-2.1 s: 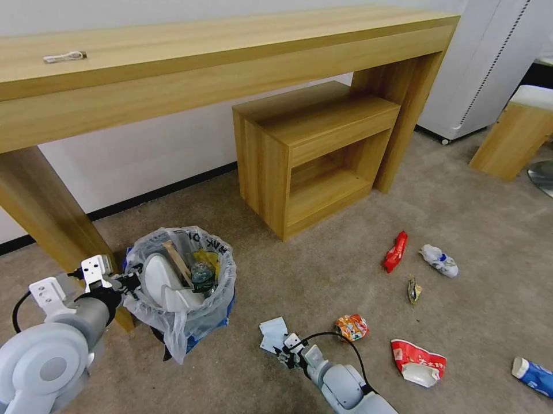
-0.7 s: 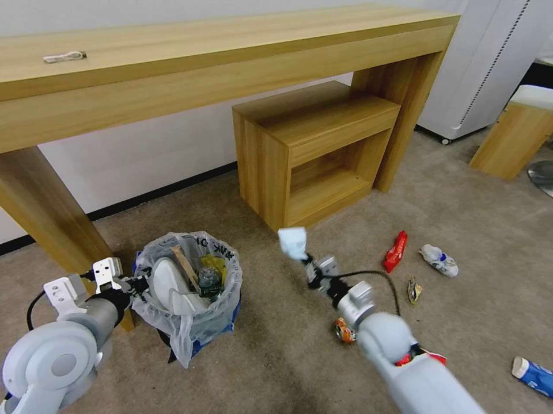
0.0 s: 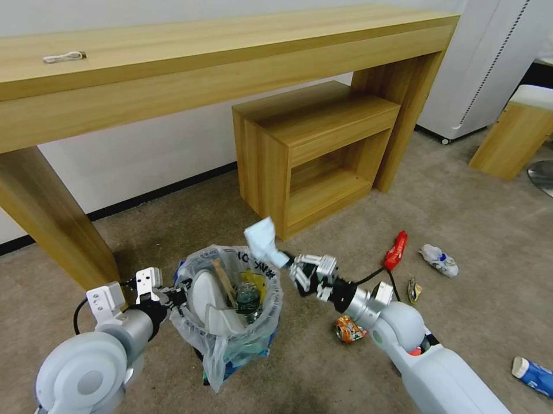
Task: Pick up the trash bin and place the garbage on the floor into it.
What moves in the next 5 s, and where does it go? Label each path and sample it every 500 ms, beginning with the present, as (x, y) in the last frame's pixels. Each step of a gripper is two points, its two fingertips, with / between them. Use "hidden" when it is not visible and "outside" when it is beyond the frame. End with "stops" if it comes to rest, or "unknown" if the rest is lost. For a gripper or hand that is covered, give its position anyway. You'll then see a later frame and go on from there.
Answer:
trash bin with plastic liner: (226, 312) (238, 314) (237, 316) (233, 314) (231, 314) (215, 304) (206, 299) (198, 295) stops
light blue face mask: (264, 242) (248, 260) (257, 306) (246, 311) (242, 318) (225, 309) (216, 304) (209, 300) stops
crushed red and white paper cup: (418, 362) (418, 362) (418, 362) (418, 362) (418, 362) (418, 362) (417, 362) (416, 361) (393, 346) (358, 327) (345, 323)
crushed orange soda can: (352, 328) (352, 328) (352, 328) (352, 328) (352, 328) (352, 328) (351, 328) (350, 328) (329, 321) (297, 314) (284, 314)
robot's left gripper: (190, 282)/(191, 282) (199, 280)/(199, 280) (198, 280)/(199, 280) (195, 280)/(196, 280) (195, 281)/(195, 281) (173, 273)/(174, 273) (159, 270)/(160, 270) stops
robot's right gripper: (271, 252)/(271, 252) (255, 270)/(255, 270) (264, 275)/(259, 301) (286, 253)/(277, 300) (308, 245)/(300, 290) (390, 194)/(357, 207) (444, 217)/(403, 216) (435, 223)/(393, 223) stops

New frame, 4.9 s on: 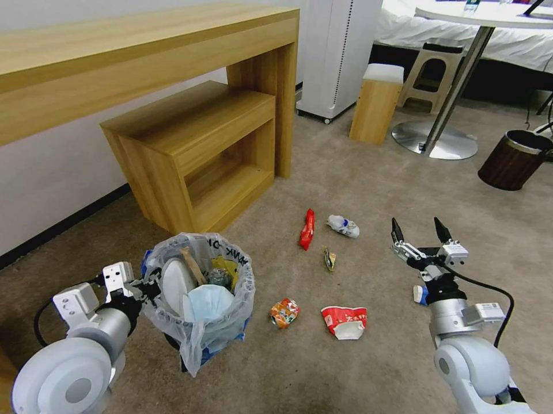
crushed red and white paper cup: (345, 322) (345, 326) (349, 348) (348, 344) (348, 344) (348, 344) (348, 344) (348, 344) (348, 344) (356, 352) (359, 345)
crushed orange soda can: (284, 313) (283, 317) (283, 338) stops
robot's right gripper: (436, 220)/(394, 221) (429, 225)/(389, 225) (415, 240)/(376, 241) (393, 276)/(359, 286) (369, 295)/(353, 323) (375, 306)/(369, 339) (362, 315)/(360, 350) (348, 330)/(347, 363) (347, 345)/(347, 368) (362, 357)/(362, 364) (364, 354)/(364, 354)

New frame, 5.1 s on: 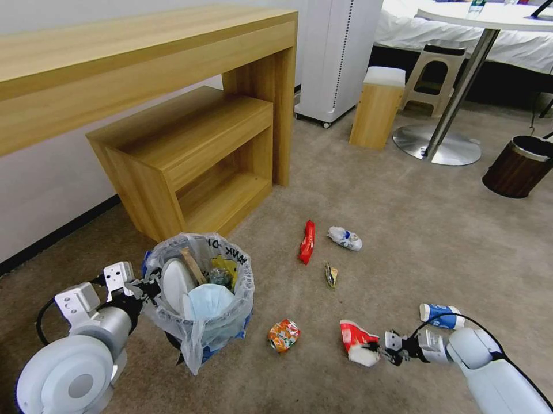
trash bin with plastic liner: (197, 298) (203, 302) (221, 314) (235, 321) (250, 323) (257, 327) (251, 323) (199, 298) (166, 289) (173, 290) (177, 291)
light blue face mask: (209, 303) (216, 306) (232, 318) (245, 325) (258, 326) hidden hidden hidden hidden hidden hidden
crushed red and white paper cup: (359, 343) (332, 267) (309, 231) (288, 229) (267, 257) (260, 319) (255, 319) (206, 296) (173, 290) (182, 289) (185, 291)
crushed orange soda can: (284, 336) (284, 336) (284, 336) (284, 336) hidden hidden hidden (284, 336) (284, 336) (285, 339) (286, 354)
robot's left gripper: (159, 271)/(160, 271) (167, 274)/(168, 274) (185, 284)/(185, 283) (202, 290)/(203, 289) (213, 287)/(214, 287) (219, 289)/(220, 289) (213, 288)/(214, 288) (162, 271)/(163, 271) (123, 267)/(124, 267) (131, 267)/(132, 266) (135, 268)/(136, 268)
robot's right gripper: (363, 346)/(363, 346) (337, 272)/(337, 272) (313, 239)/(313, 240) (294, 237)/(294, 237) (272, 264)/(272, 265) (274, 267)/(273, 284) (284, 253)/(283, 300) (329, 200)/(308, 232) (366, 209)/(336, 228) (360, 227)/(330, 246) (351, 242)/(321, 261)

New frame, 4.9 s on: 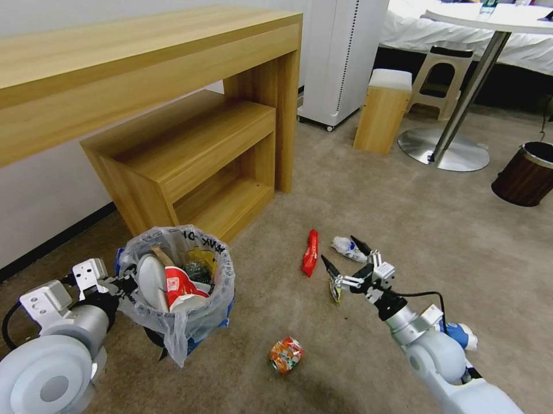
crushed orange soda can: (286, 354) (286, 354) (285, 354) (285, 354) (285, 354) (285, 354) (285, 354) (285, 353) (283, 351) (278, 348) (277, 342)
robot's right gripper: (354, 236)/(324, 255) (345, 278)/(316, 289) (326, 301)/(301, 301) (320, 316)/(295, 313) (328, 328)/(302, 324) (321, 341)/(295, 338) (316, 358)/(290, 355) (300, 353)/(276, 351) (299, 353)/(274, 352) (290, 347)/(278, 347) (286, 340)/(286, 340)

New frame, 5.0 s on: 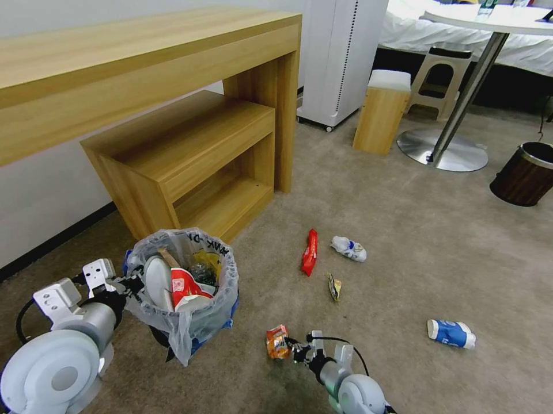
trash bin with plastic liner: (181, 292) (183, 292) (191, 301) (237, 325) (259, 330) (264, 332) (261, 335) (242, 323) (214, 309) stops
crushed red and white paper cup: (190, 292) (192, 292) (199, 299) (243, 321) (262, 326) (266, 330) (264, 338) (245, 329) (219, 314) stops
crushed orange soda can: (277, 342) (291, 304) (294, 256) (257, 255) (244, 271) (251, 283) (256, 304) (241, 300) (213, 288) stops
robot's left gripper: (141, 269)/(142, 268) (144, 268)/(145, 268) (154, 276)/(155, 276) (199, 290)/(200, 290) (222, 294)/(223, 293) (226, 296)/(227, 296) (224, 299)/(225, 299) (204, 290)/(205, 289) (178, 281)/(178, 280) stops
robot's right gripper: (286, 340)/(286, 340) (300, 300)/(300, 300) (302, 250)/(302, 250) (275, 253)/(275, 253) (260, 269)/(260, 269) (265, 266)/(263, 274) (273, 254)/(264, 284) (316, 208)/(293, 229) (422, 194)/(383, 202) (444, 200)/(402, 207) (451, 196)/(410, 203)

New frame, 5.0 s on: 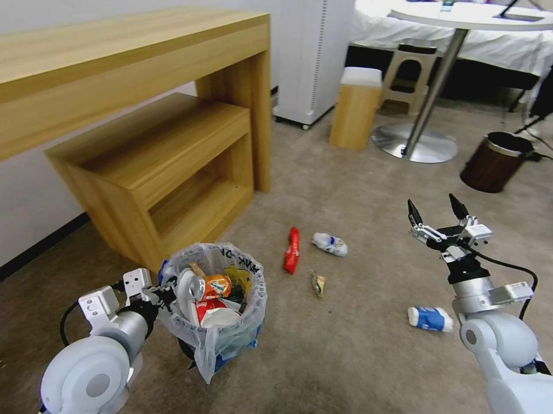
trash bin with plastic liner: (212, 308) (208, 305) (199, 297) (188, 289) (190, 288) (191, 288) (192, 289) stops
crushed red and white paper cup: (217, 313) (213, 310) (205, 304) (194, 298) (197, 297) (198, 297) (199, 298) stops
crushed orange soda can: (211, 287) (207, 285) (199, 277) (188, 272) (190, 271) (191, 271) (193, 272) stops
robot's left gripper: (175, 280)/(176, 279) (171, 278)/(172, 278) (166, 274)/(167, 274) (149, 265)/(150, 265) (152, 265)/(153, 265) (151, 264)/(152, 264) (153, 265)/(154, 265) stops
robot's right gripper: (451, 196)/(410, 203) (445, 196)/(405, 202) (439, 201)/(400, 207) (433, 205)/(395, 210) (436, 228)/(397, 226) (455, 285)/(418, 272) (447, 295)/(414, 291) (436, 309)/(411, 313) (411, 319)/(393, 329) (428, 328)/(405, 335) (418, 340)/(396, 349)

